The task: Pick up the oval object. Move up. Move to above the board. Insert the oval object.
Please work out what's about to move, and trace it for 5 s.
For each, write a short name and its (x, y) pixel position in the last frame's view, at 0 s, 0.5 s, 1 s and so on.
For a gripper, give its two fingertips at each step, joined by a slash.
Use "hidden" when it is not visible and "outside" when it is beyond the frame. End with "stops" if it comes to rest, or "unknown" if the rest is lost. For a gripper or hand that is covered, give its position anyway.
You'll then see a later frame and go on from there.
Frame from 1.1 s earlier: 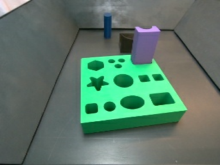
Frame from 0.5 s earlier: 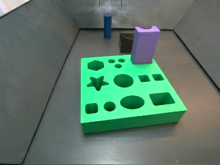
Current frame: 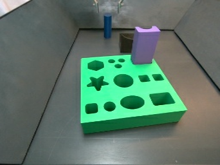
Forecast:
blue oval peg: (108, 25) (108, 25) (108, 25) (107, 25) (107, 23) (110, 12) (117, 3) hidden hidden hidden hidden
gripper: (118, 13)/(100, 13) (117, 22)/(100, 22) (113, 24)/(105, 24) (112, 22)/(104, 22) (112, 20)/(104, 21) (113, 9)/(104, 10) outside outside outside outside outside

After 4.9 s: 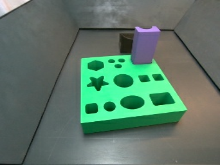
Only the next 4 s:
blue oval peg: hidden hidden hidden hidden (119, 12) (131, 34) (133, 61) (130, 71) (126, 80)
gripper: outside outside outside outside outside (148, 32)/(126, 27) (144, 65)/(128, 56) (140, 78)/(128, 67) (136, 86)/(129, 74)

